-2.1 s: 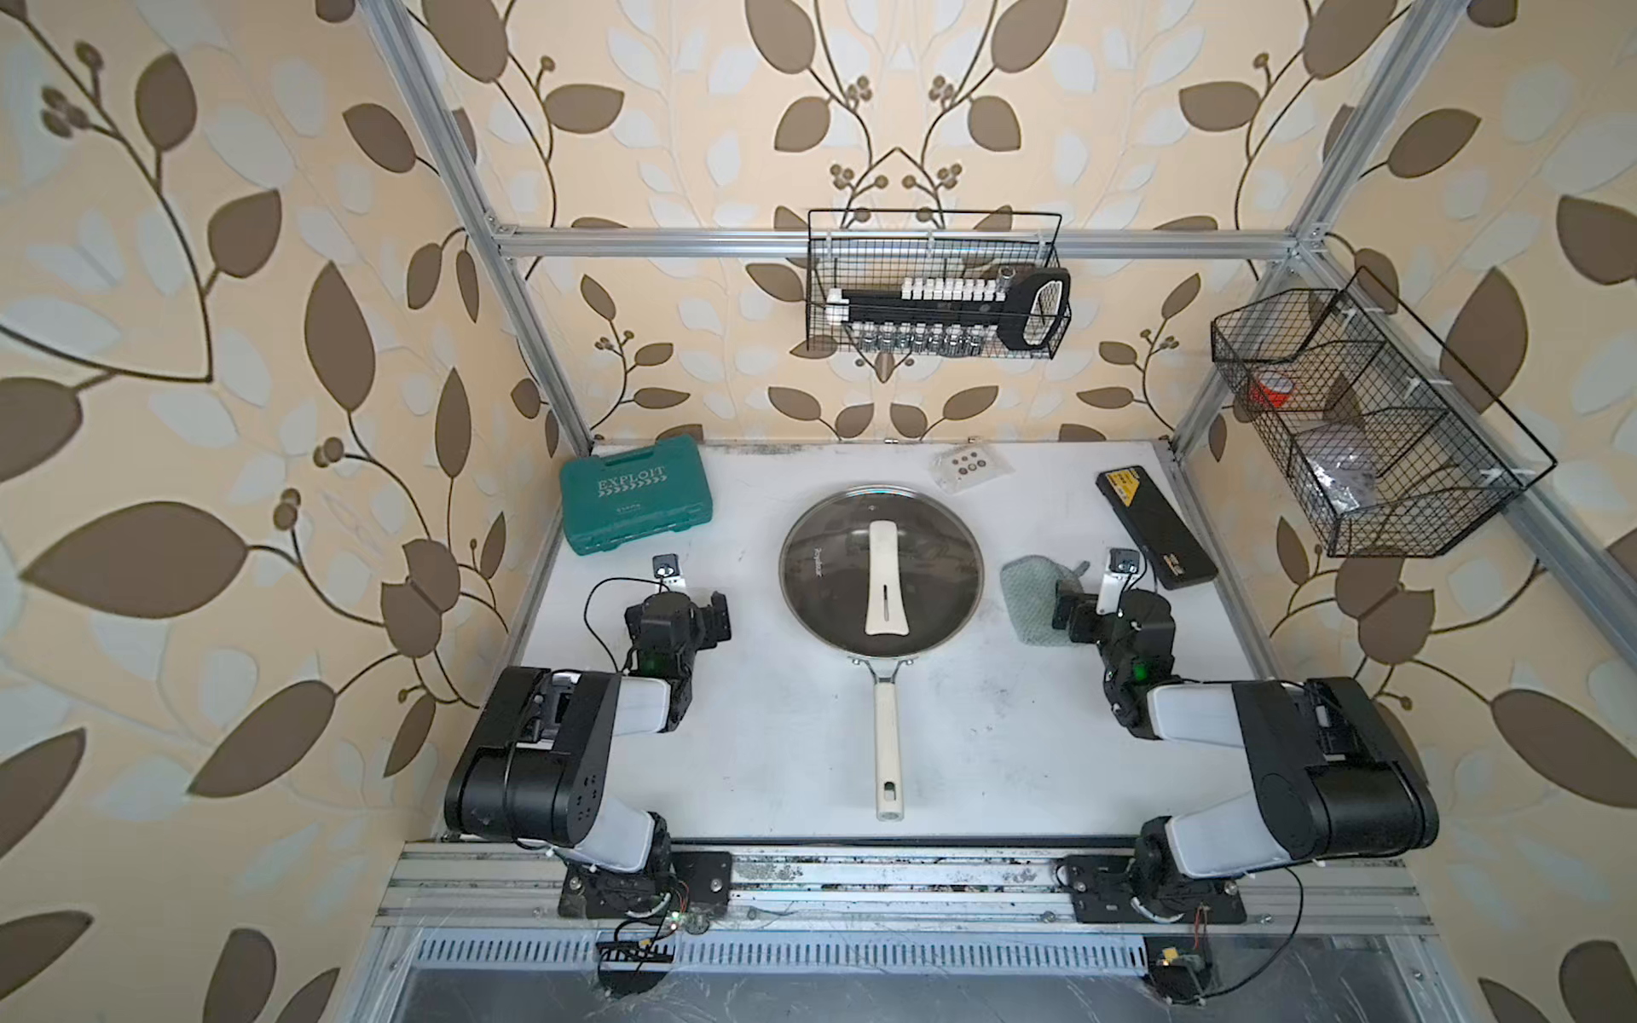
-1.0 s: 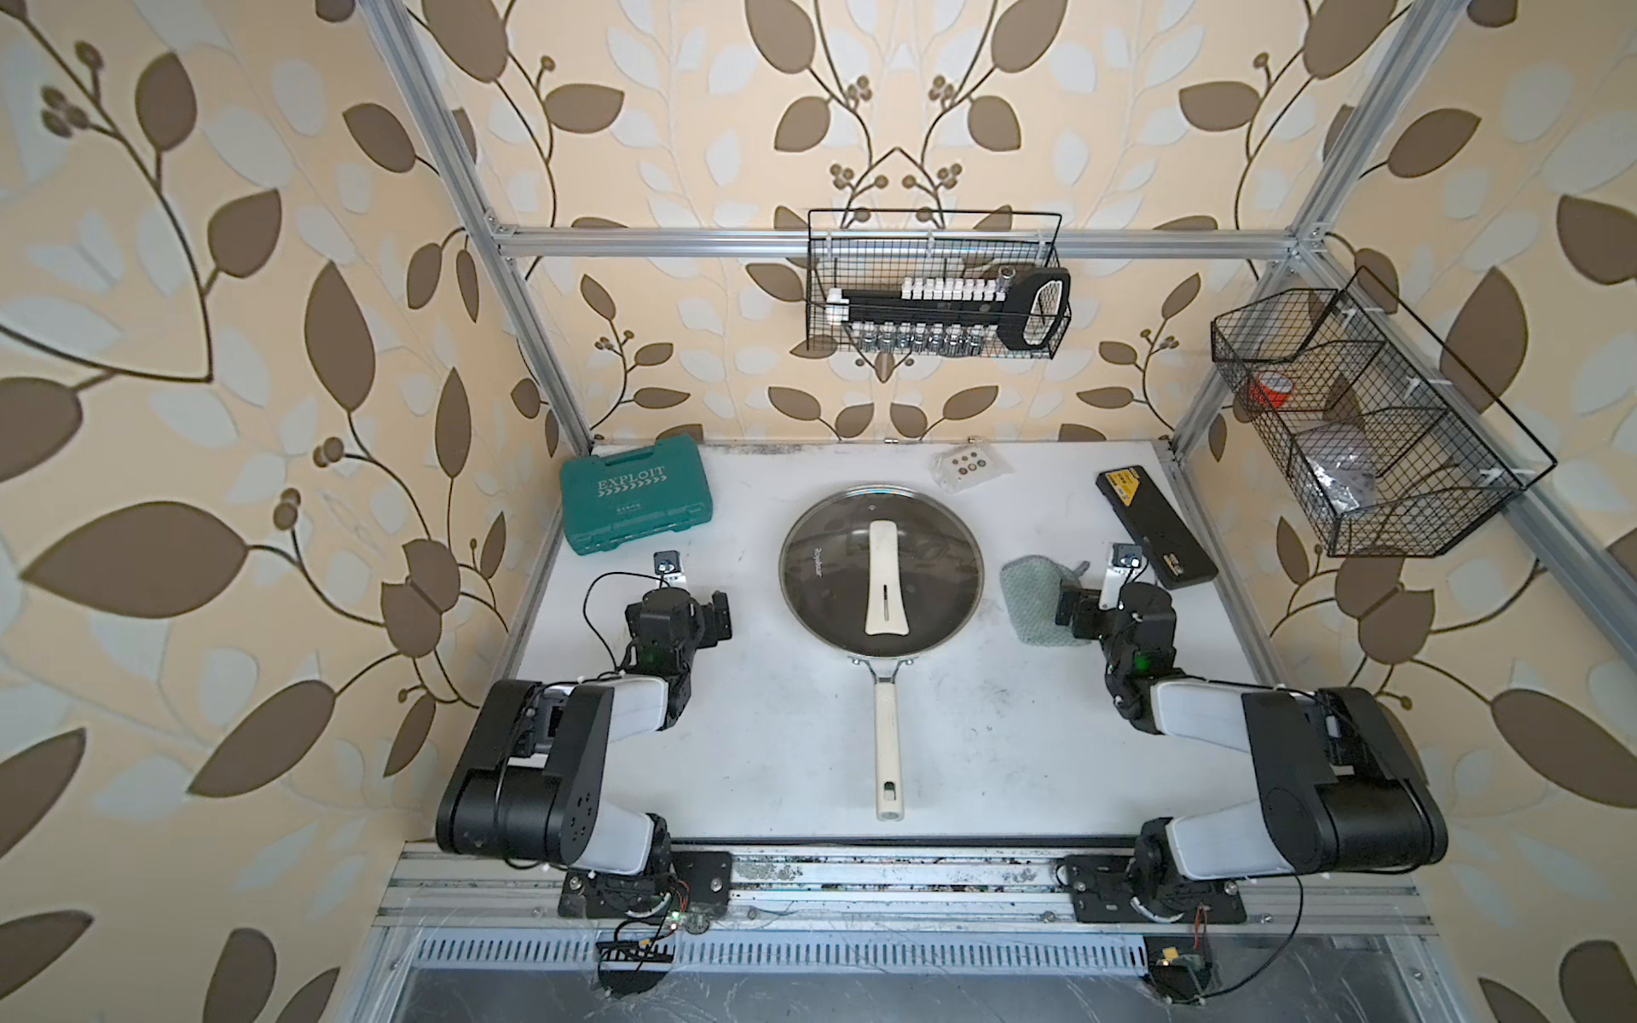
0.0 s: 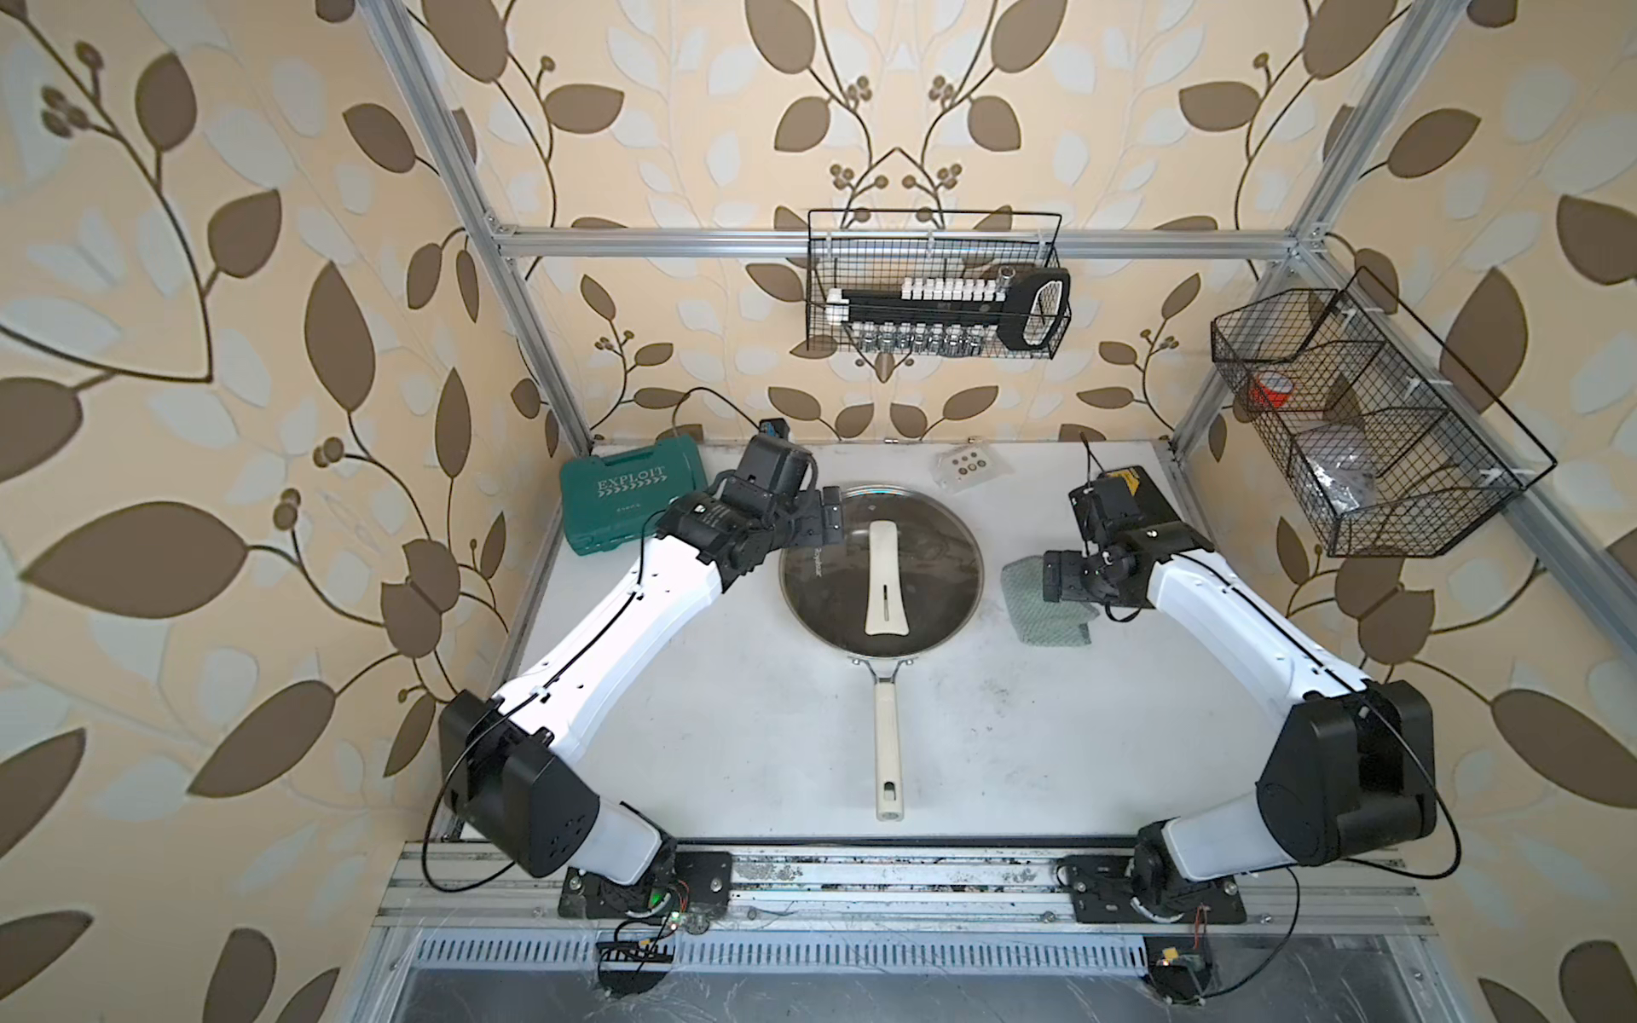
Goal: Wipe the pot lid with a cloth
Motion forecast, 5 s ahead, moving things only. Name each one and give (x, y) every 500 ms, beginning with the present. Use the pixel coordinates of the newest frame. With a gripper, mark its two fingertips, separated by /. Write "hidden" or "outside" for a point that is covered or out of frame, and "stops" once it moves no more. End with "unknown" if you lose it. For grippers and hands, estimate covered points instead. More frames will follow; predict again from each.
robot's left gripper: (767, 516)/(835, 512) (848, 522)/(910, 526) (855, 543)/(911, 554) (852, 556)/(905, 567) (855, 555)/(903, 566) (867, 565)/(902, 573) stops
robot's right gripper: (1055, 584)/(1124, 589) (1036, 619)/(1096, 621) (1033, 622)/(1076, 624) (1042, 626)/(1048, 627) (1045, 623)/(1048, 623) (1054, 619)/(1056, 619) stops

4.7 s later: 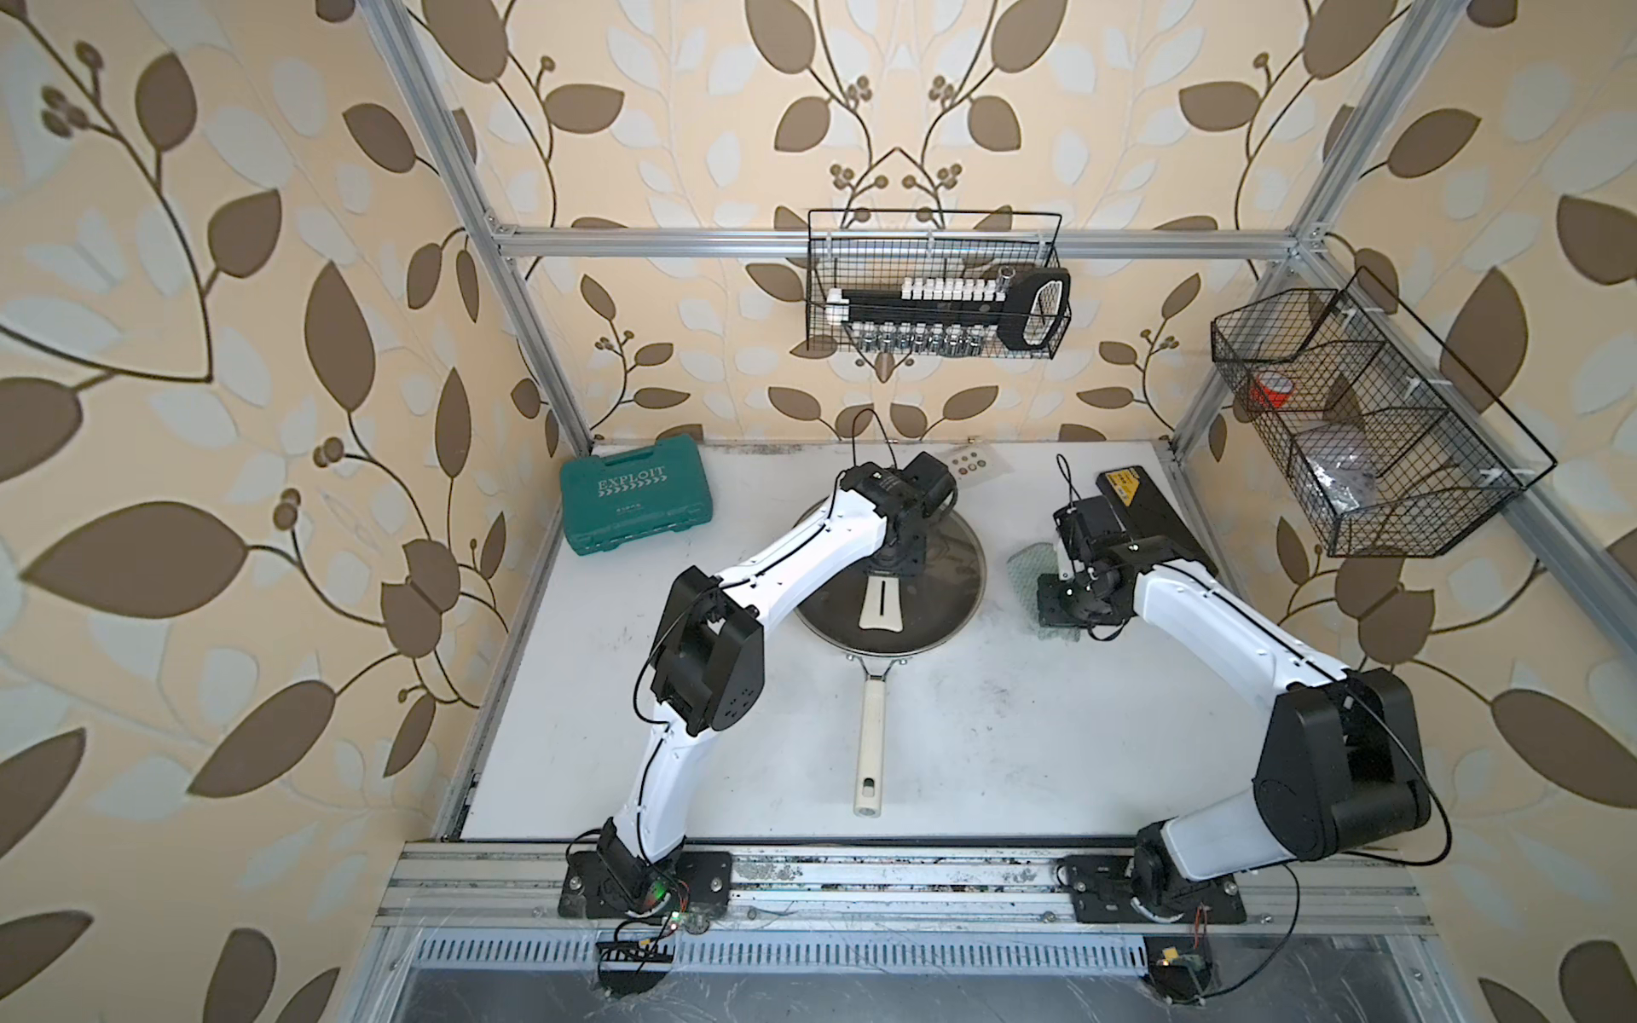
glass pot lid: (885, 565) (889, 565) (872, 550) (850, 527) (849, 491) (856, 455) (859, 437) (862, 431) (870, 433) (880, 435) (887, 430)
light green cloth: (1041, 588) (1039, 577) (1028, 562) (994, 538) (958, 503) (912, 474) (872, 460) (876, 439) (883, 412) (902, 383) (911, 373)
robot's left gripper: (872, 566)/(898, 568) (872, 567)/(898, 570) (858, 545)/(886, 548) (797, 528)/(822, 528) (806, 508)/(822, 503) (822, 479)/(831, 471) (827, 459)/(832, 451) (832, 456)/(834, 446) (845, 464)/(847, 454) (860, 460)/(860, 449) (865, 456)/(864, 443)
robot's right gripper: (1055, 614)/(1059, 614) (1056, 606)/(1060, 606) (1042, 596)/(1046, 597) (1005, 565)/(1007, 565) (975, 532)/(976, 532) (917, 501)/(917, 500) (892, 488)/(891, 487) (888, 466)/(888, 465) (884, 436)/(884, 436) (898, 402)/(897, 402) (900, 390)/(900, 390)

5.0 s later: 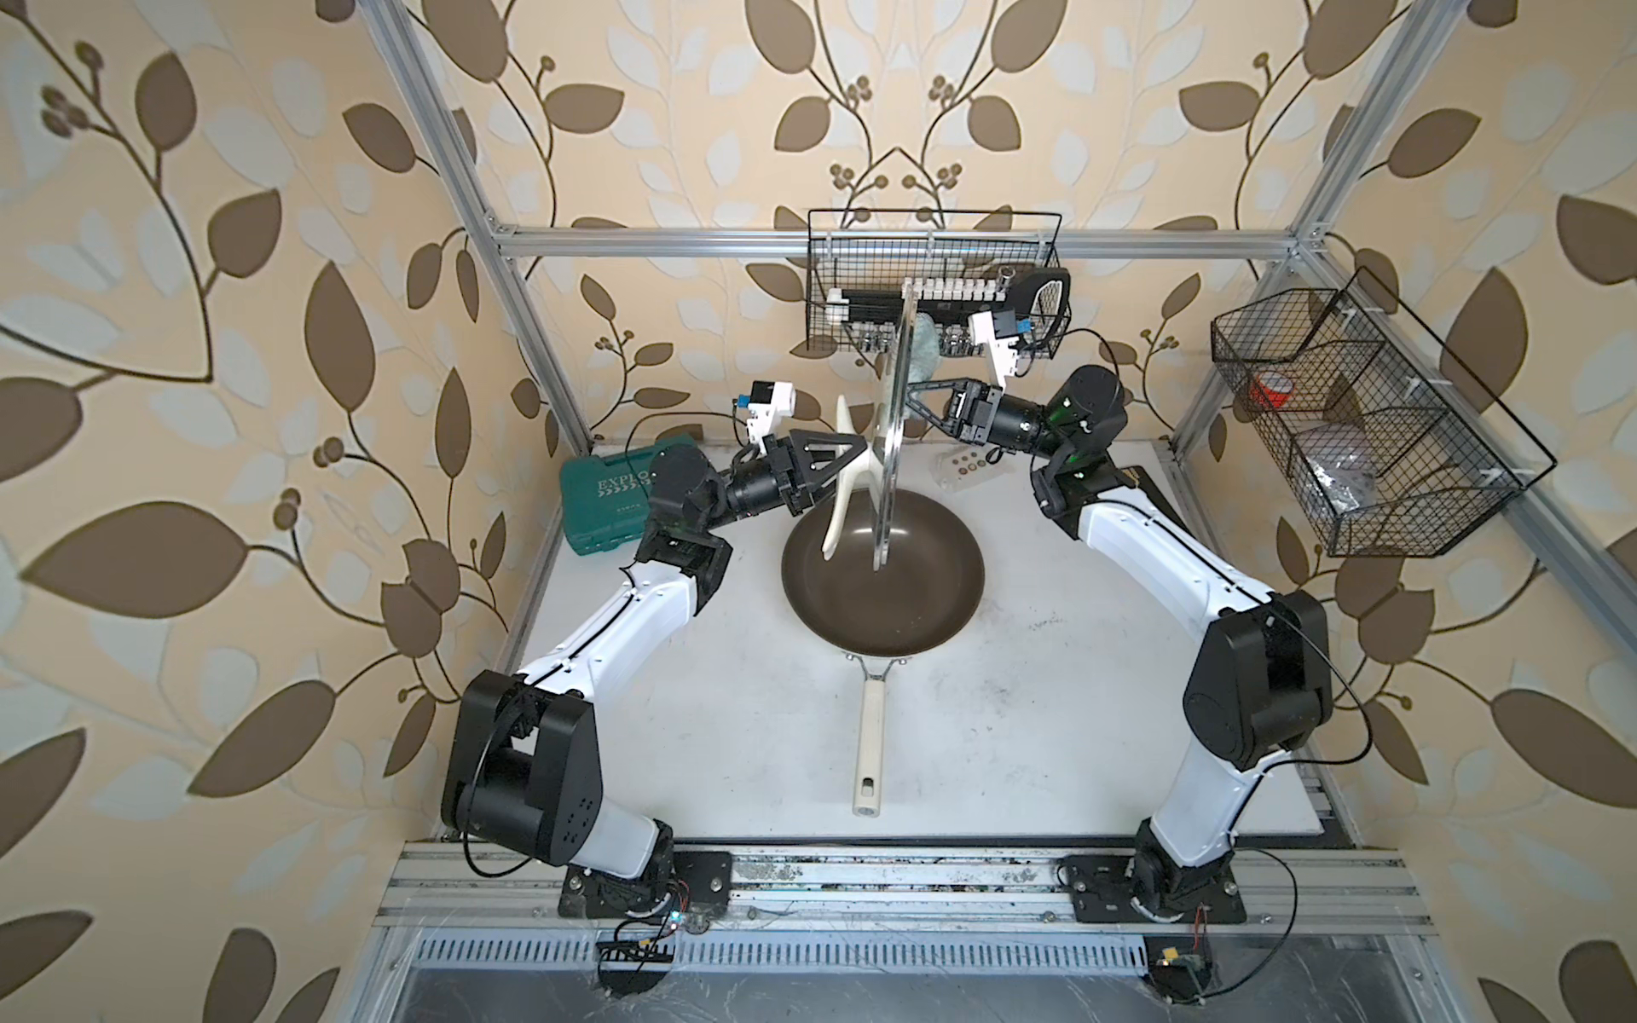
light green cloth: (911, 373) (913, 389) (895, 431) (890, 473) (906, 450) (923, 417) (941, 384) (960, 353) (946, 370) (919, 400) (898, 432)
robot's right gripper: (901, 390)/(901, 390) (896, 401)/(896, 401) (876, 456)/(876, 456) (870, 501)/(869, 500) (875, 527)/(874, 526) (885, 489)/(885, 488) (912, 418)/(912, 417) (930, 377)/(930, 377) (914, 390)/(914, 390) (893, 428)/(893, 428) (880, 461)/(880, 461)

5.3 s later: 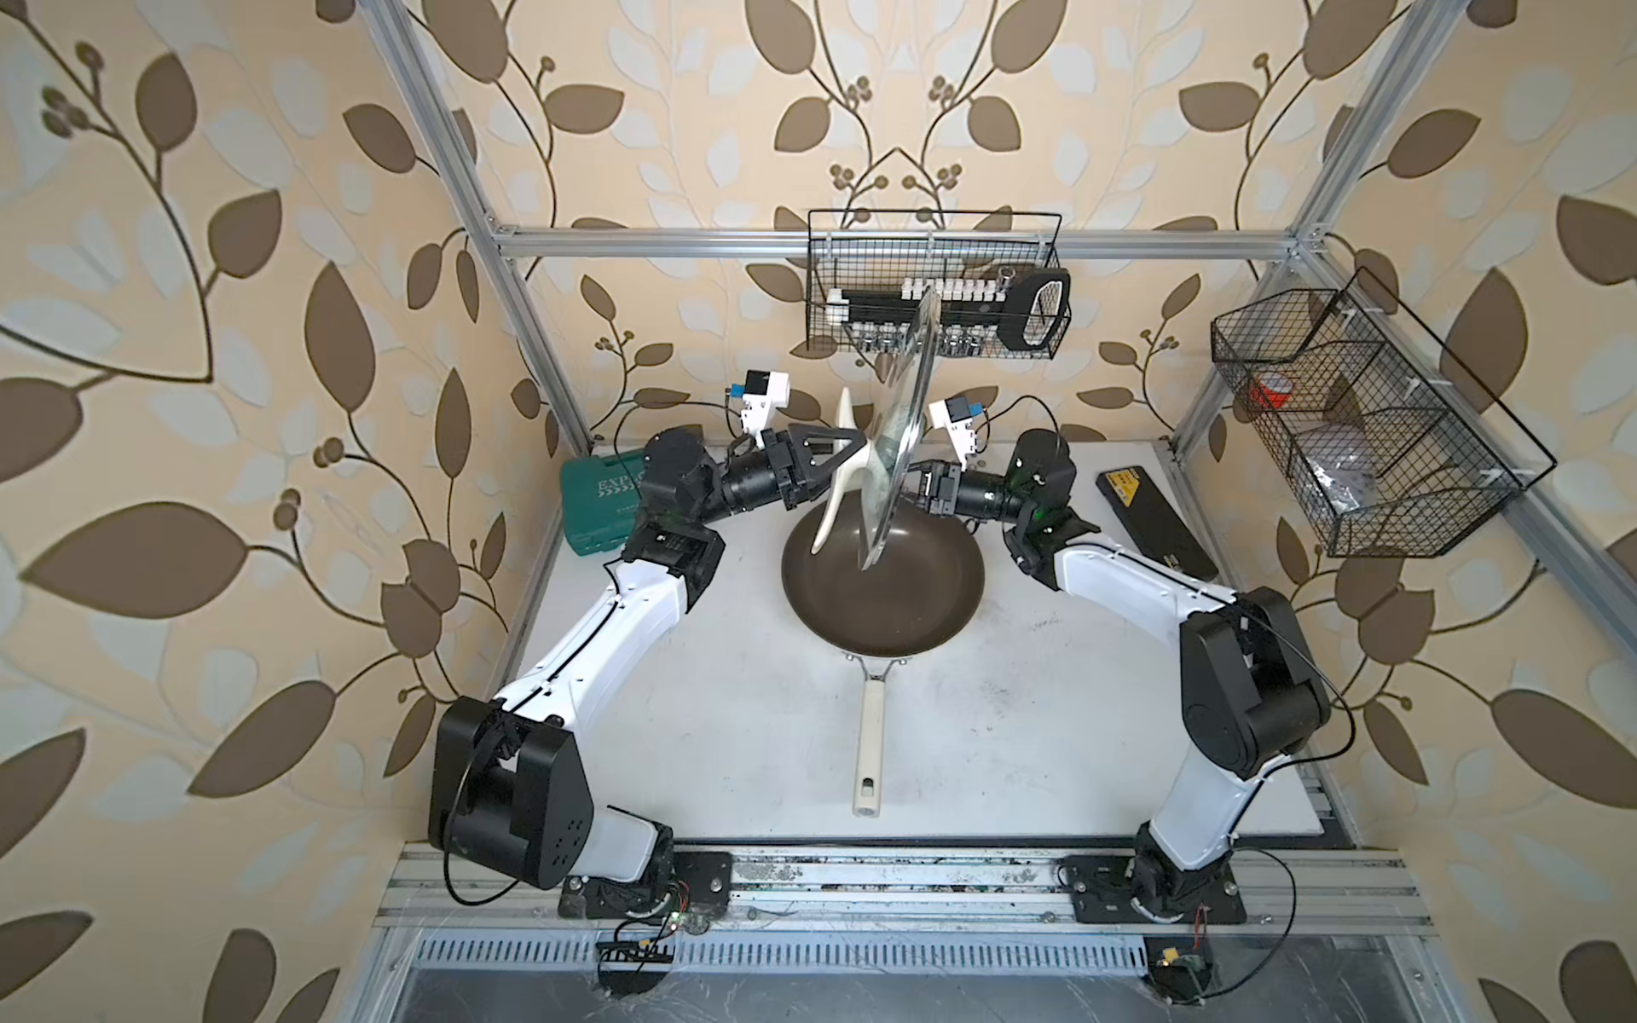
glass pot lid: (895, 430) (897, 430) (901, 438) (903, 445) (903, 453) (903, 453) (898, 445) (904, 446) (900, 442) (880, 488) (851, 517)
light green cloth: (893, 450) (878, 485) (875, 509) (900, 483) (952, 407) (918, 422) (888, 486) (911, 475) (913, 422) (920, 475) (949, 502)
robot's left gripper: (864, 449)/(865, 437) (863, 443)/(864, 432) (864, 441)/(864, 431) (865, 453)/(867, 443) (868, 460)/(870, 449) (868, 460)/(869, 449) (864, 452)/(864, 443) (868, 453)/(868, 444) (863, 451)/(863, 443) (842, 486)/(851, 483) (803, 515)/(824, 515)
robot's right gripper: (874, 478)/(874, 478) (857, 518)/(858, 518) (856, 543)/(856, 542) (873, 533)/(873, 532) (919, 436)/(919, 434) (894, 455)/(894, 454) (858, 532)/(858, 531) (898, 473)/(898, 471) (885, 448)/(885, 448) (880, 522)/(880, 521) (952, 527)/(953, 527)

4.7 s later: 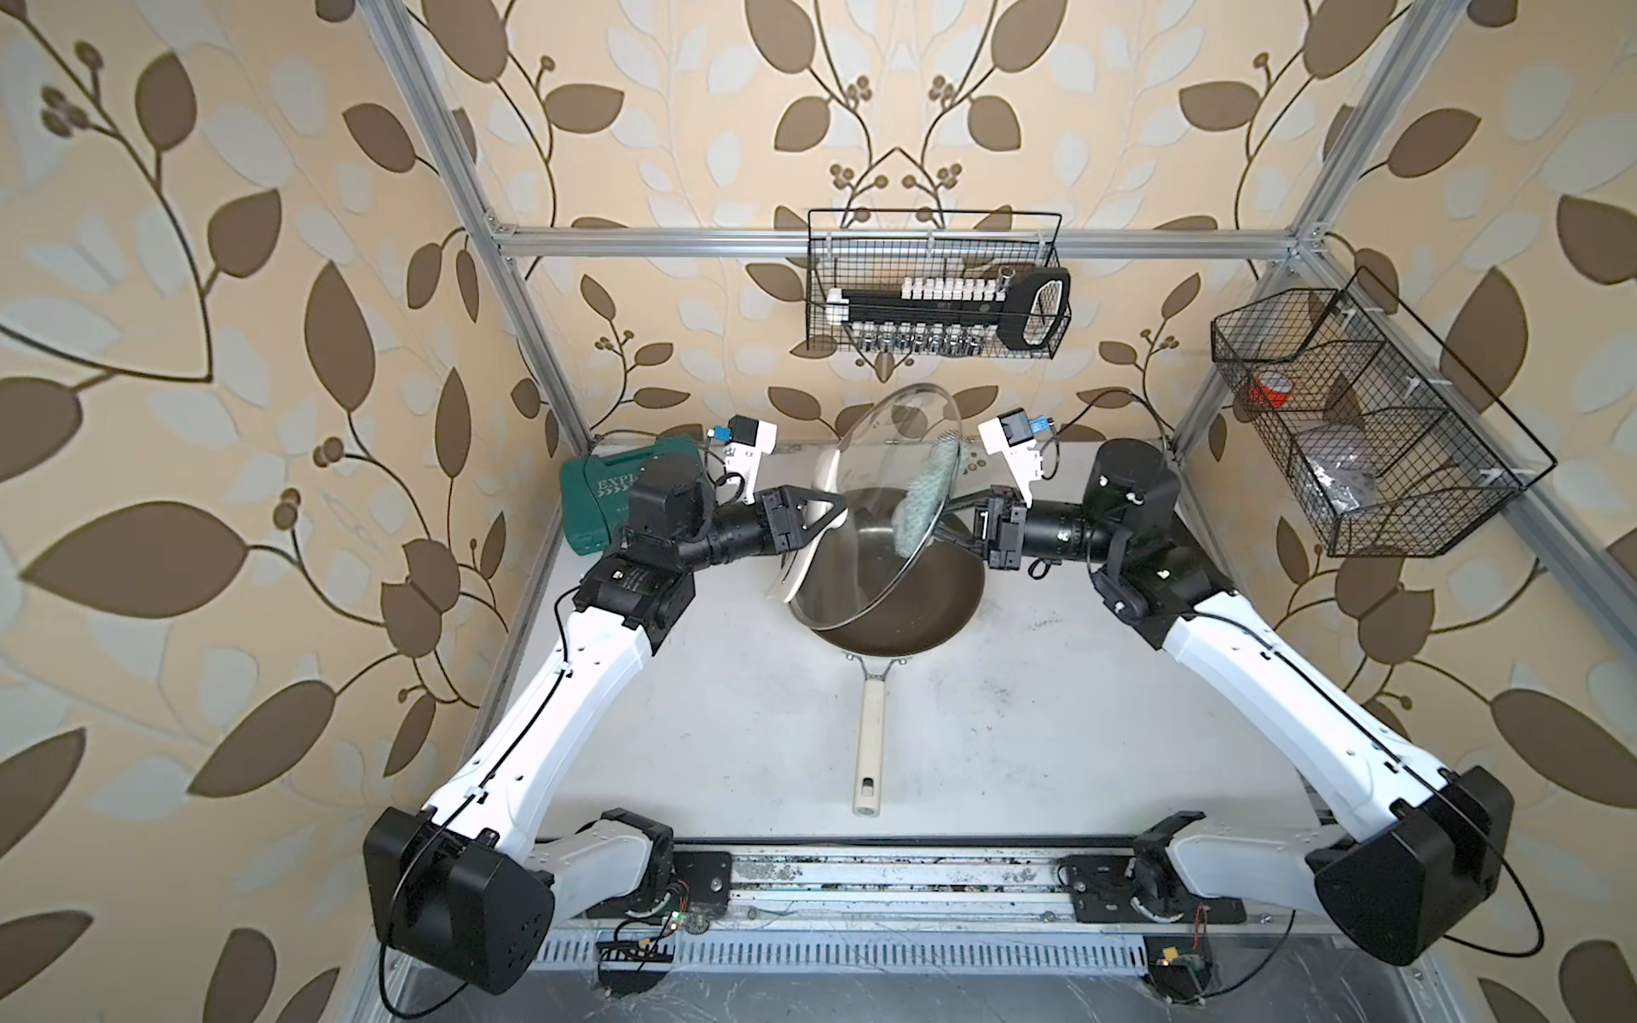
glass pot lid: (872, 506) (836, 524) (821, 552) (862, 592) (903, 631) (913, 646) (915, 653) (911, 644) (904, 632) stops
light green cloth: (923, 496) (967, 506) (985, 514) (963, 526) (941, 537) (903, 538) (863, 535) (888, 538) (930, 541) (920, 534) (896, 524)
robot's left gripper: (829, 504)/(843, 501) (798, 511)/(820, 514) (794, 535)/(816, 547) (856, 584)/(864, 612) (884, 605)/(881, 637) (897, 632)/(889, 665) (900, 624)/(892, 657) (884, 613)/(880, 645) stops
robot's right gripper: (917, 518)/(917, 517) (959, 526)/(960, 526) (978, 530)/(979, 529) (981, 531)/(983, 531) (944, 557)/(946, 556) (890, 583)/(892, 582) (856, 571)/(858, 570) (920, 566)/(922, 565) (956, 565)/(958, 564) (866, 561)/(868, 559) (832, 553)/(834, 552)

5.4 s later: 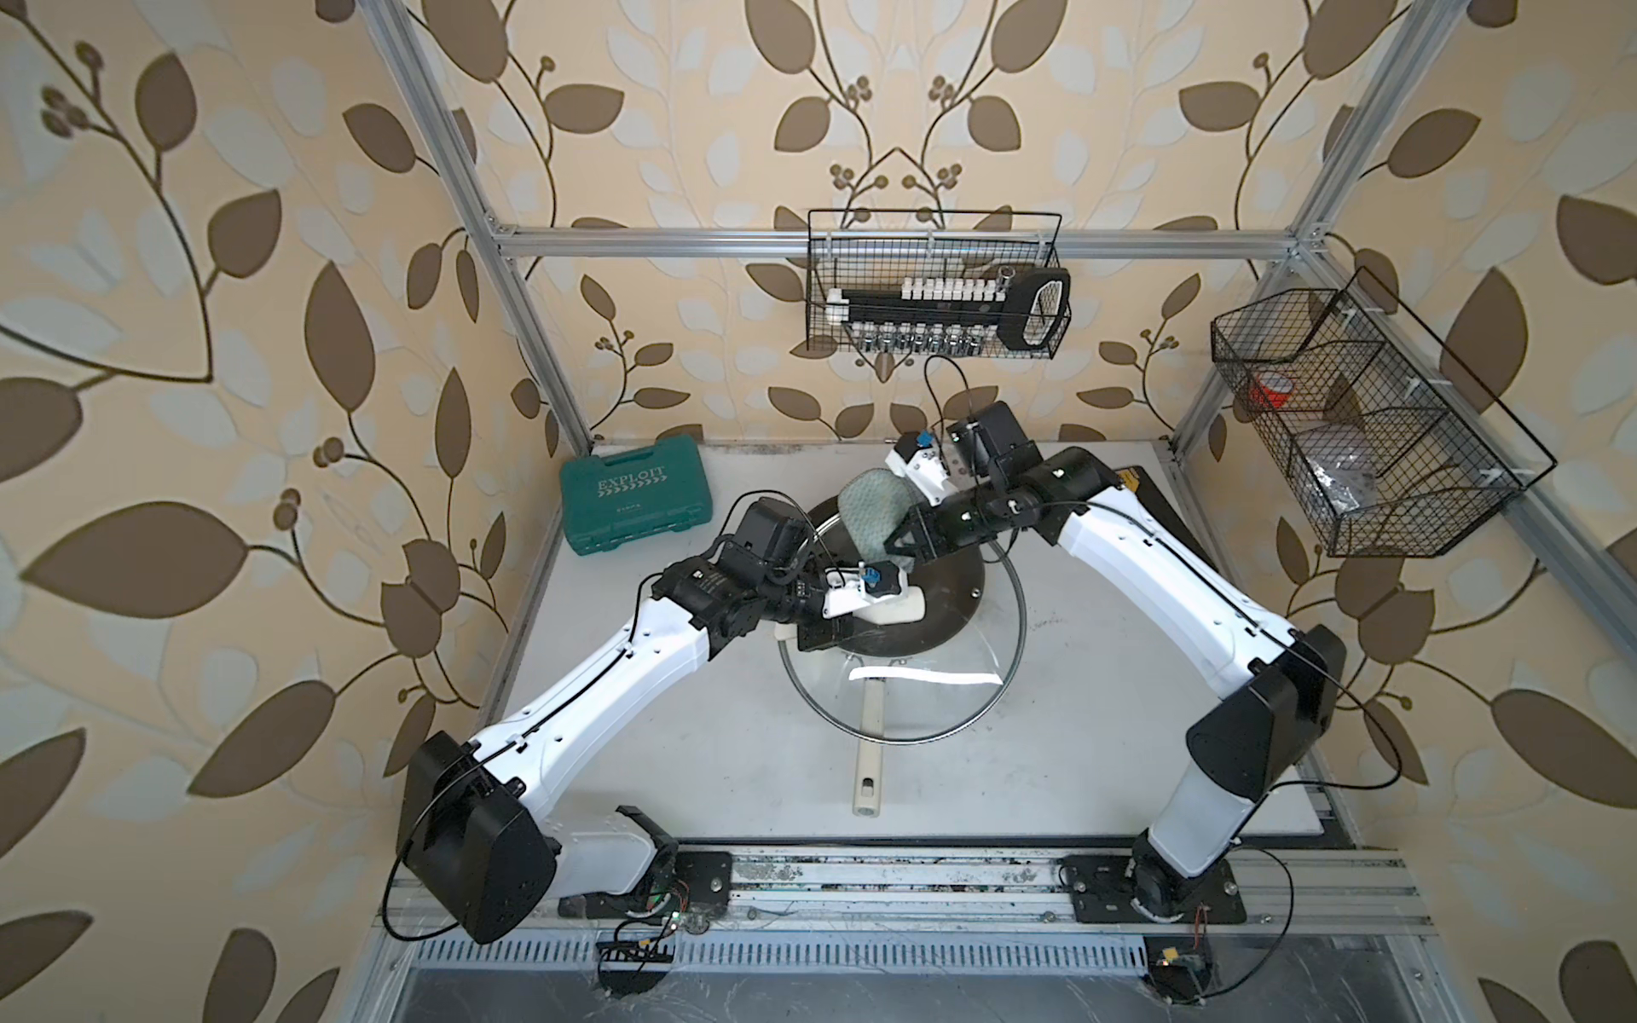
glass pot lid: (900, 619) (892, 608) (883, 597) (875, 586) (864, 573) (872, 575) (857, 568) (834, 552) (816, 540) stops
light green cloth: (877, 517) (875, 510) (872, 503) (870, 496) (921, 550) (900, 509) (870, 486) (861, 539) (854, 581) (861, 561) (870, 536)
robot's left gripper: (878, 595)/(881, 626) (861, 580)/(868, 610) (864, 580)/(873, 609) (847, 567)/(862, 591) (841, 557)/(859, 580) (846, 560)/(863, 583) (827, 554)/(848, 572) (805, 536)/(831, 548) stops
robot's right gripper: (888, 547)/(890, 546) (945, 557)/(947, 556) (883, 530)/(885, 529) (878, 528)/(881, 528) (931, 578)/(934, 577) (904, 536)/(906, 535) (877, 509)/(880, 509) (888, 544)/(890, 543) (860, 612)/(863, 612) (885, 547)/(887, 547) (881, 498)/(884, 498)

